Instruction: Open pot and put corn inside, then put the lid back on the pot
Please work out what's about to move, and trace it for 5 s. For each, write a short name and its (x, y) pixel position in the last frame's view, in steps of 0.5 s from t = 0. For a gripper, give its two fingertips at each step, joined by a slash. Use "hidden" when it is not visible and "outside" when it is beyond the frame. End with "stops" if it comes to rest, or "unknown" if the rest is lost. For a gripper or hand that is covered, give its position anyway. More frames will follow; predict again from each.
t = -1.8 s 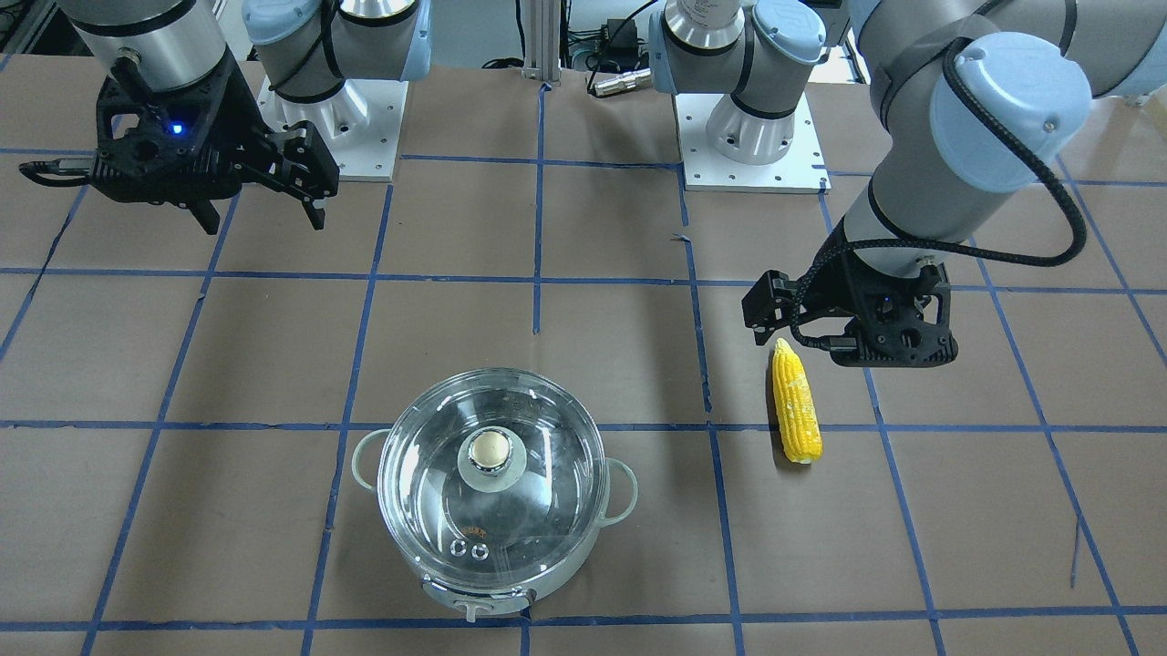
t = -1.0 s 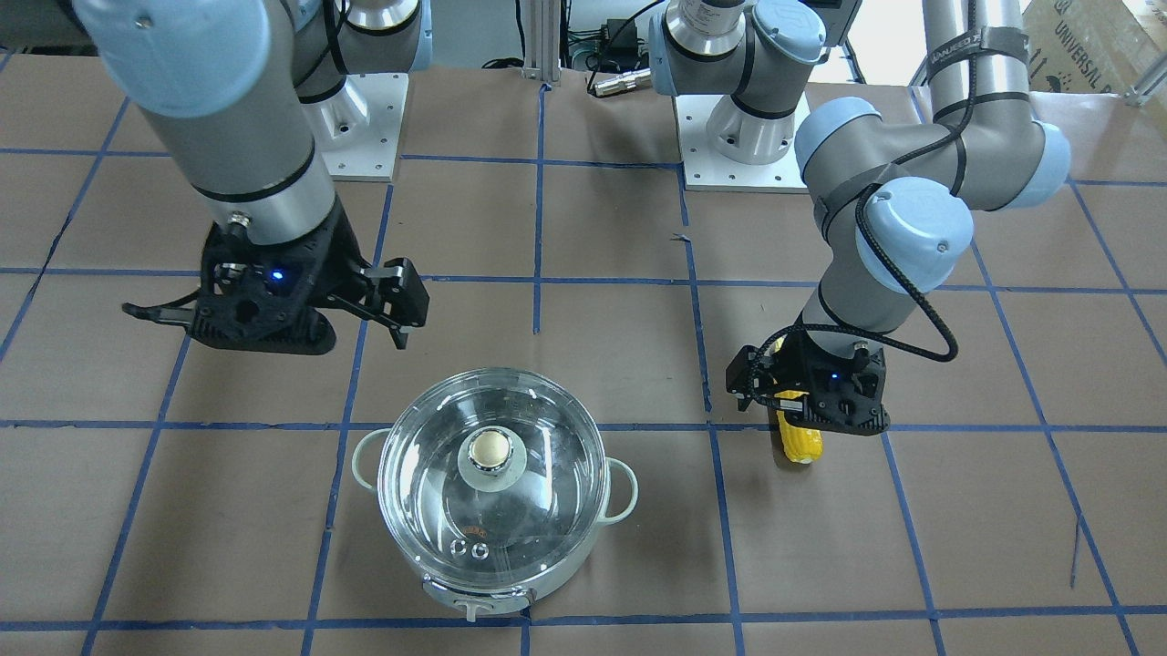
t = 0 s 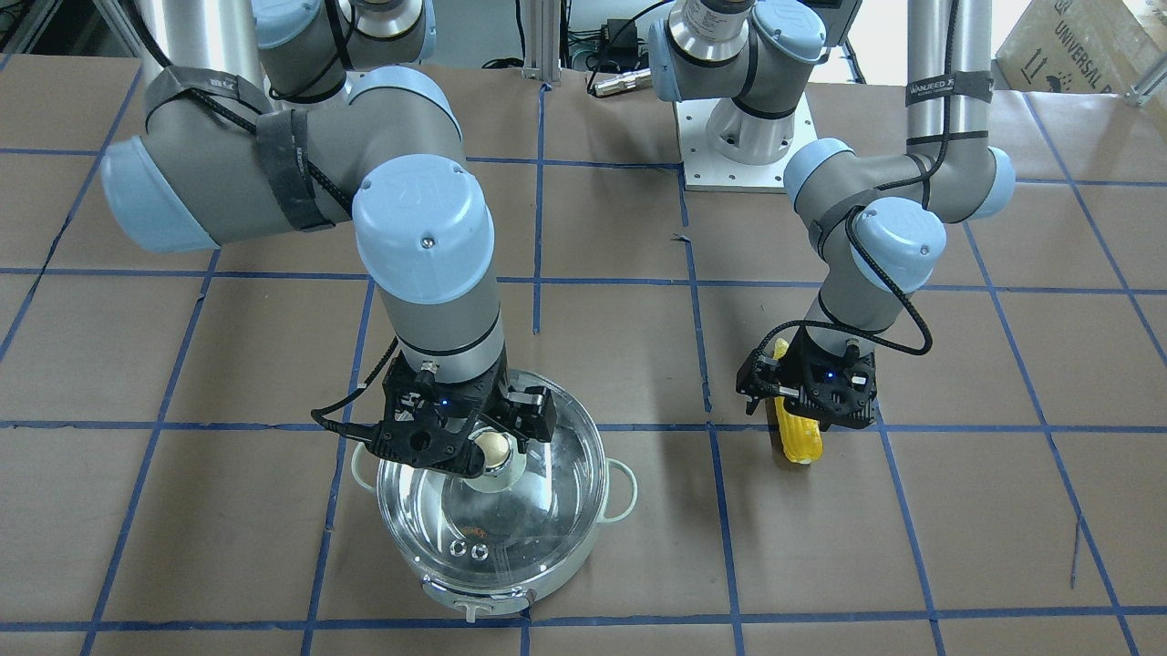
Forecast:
glass pot lid with knob: (490, 477) (490, 477) (440, 475) (383, 473) (326, 471) (278, 462) (232, 453) (212, 449) stops
yellow corn cob: (795, 403) (795, 403) (795, 403) (795, 403) (795, 403) (797, 403) (799, 403) (764, 410) (697, 424) (625, 447) (552, 470)
robot's left gripper: (817, 425)/(751, 410) (822, 431)/(756, 414) (836, 425)/(772, 412) (840, 411)/(779, 409) (831, 412)/(769, 412) (819, 413)/(760, 413) (810, 417)/(785, 417) (817, 409)/(800, 411) (698, 445)/(681, 449) (571, 472)/(553, 476) (522, 483)/(505, 488)
robot's right gripper: (522, 445)/(441, 427) (530, 454)/(455, 437) (513, 457)/(470, 447) (506, 454)/(459, 445) (384, 442)/(331, 439) (257, 432)/(204, 434) (225, 427)/(174, 429) stops

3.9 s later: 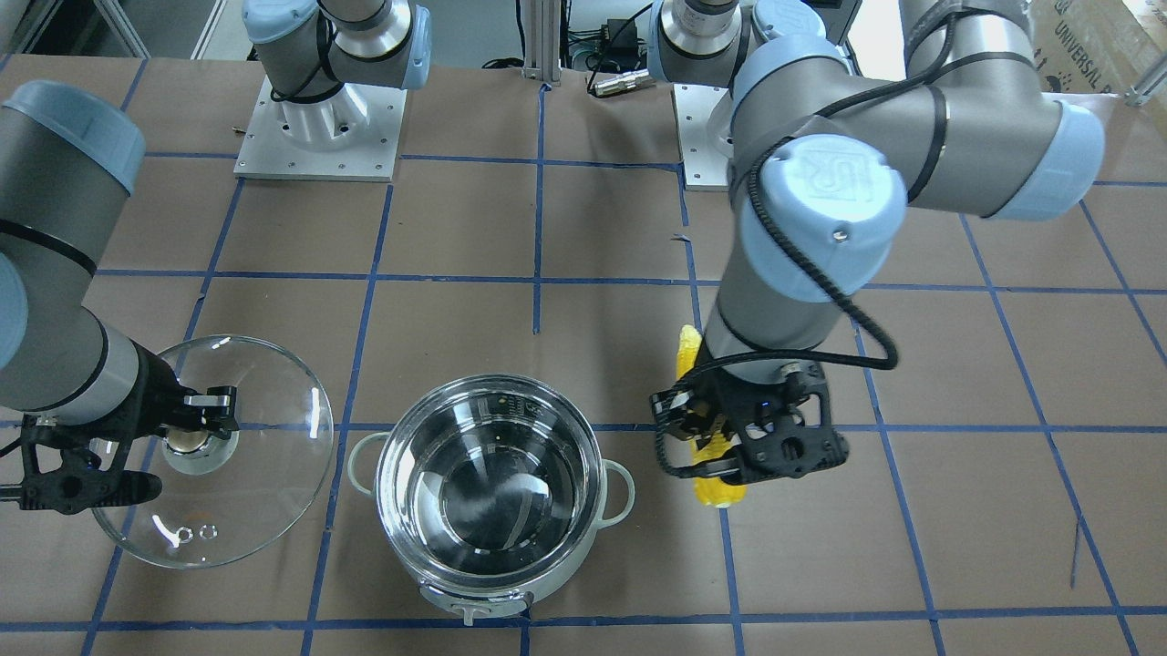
glass pot lid with knob: (213, 450) (213, 449) (212, 449) (213, 447) (223, 444) (233, 440) (284, 448) (402, 477) (473, 493) (479, 490) (485, 488)
yellow corn cob: (707, 421) (635, 444) (562, 466) (503, 485) stops
robot's left gripper: (721, 438)/(704, 441) (578, 472)/(561, 475) (529, 481)/(512, 485) (514, 486)/(494, 492) (554, 482)/(476, 491) (641, 482)/(551, 477) (807, 391)/(722, 388) (852, 346)/(771, 349) (856, 332)/(774, 336) (860, 315)/(778, 323) (856, 315)/(775, 326)
robot's right gripper: (227, 429)/(177, 431) (225, 428)/(175, 430) (224, 427)/(174, 429) (224, 427)/(174, 429) (223, 426)/(173, 428) (221, 420)/(169, 421) (315, 409)/(261, 414) (453, 449)/(403, 449) (497, 468)/(450, 464) (512, 462)/(466, 459) (510, 462)/(465, 459)

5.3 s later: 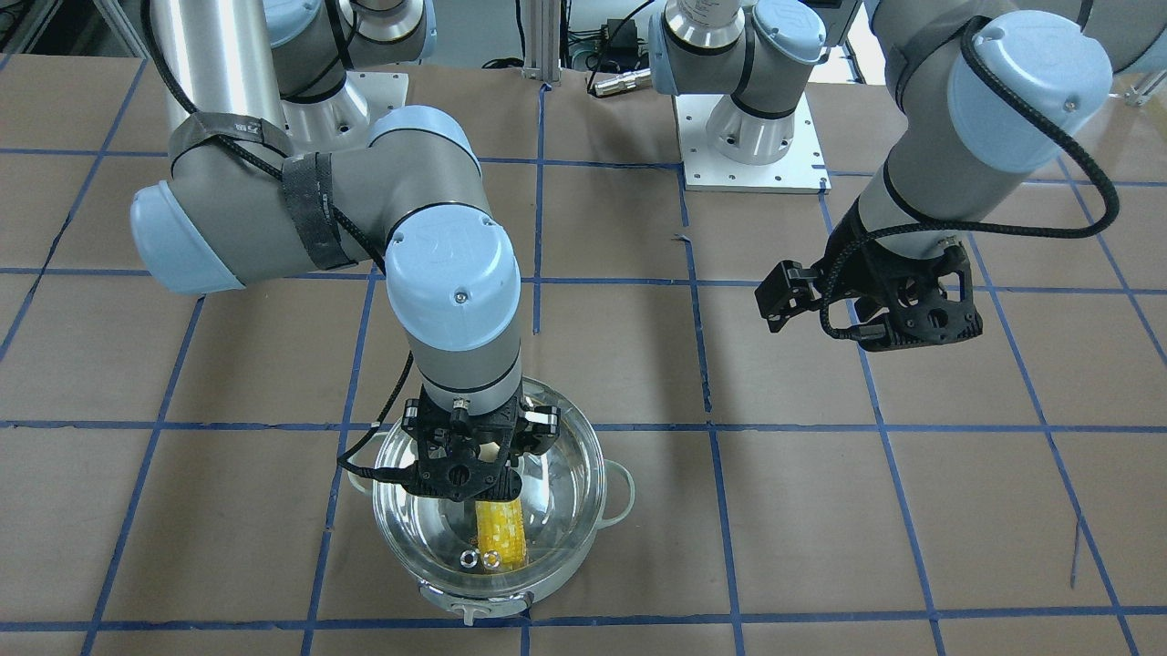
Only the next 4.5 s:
robot's left gripper: (854, 315)/(774, 325) (852, 317)/(771, 327) (843, 323)/(761, 333) (831, 300)/(747, 310) (819, 308)/(739, 316) (822, 316)/(742, 325) (827, 314)/(747, 324) (828, 304)/(749, 313) stops
robot's right gripper: (512, 456)/(467, 454) (512, 454)/(467, 451) (511, 452)/(466, 448) (511, 453)/(466, 450) (524, 453)/(452, 447) (491, 442)/(403, 438) (370, 338)/(276, 341) (320, 253)/(226, 253) (315, 245)/(219, 247) (313, 258)/(216, 261)

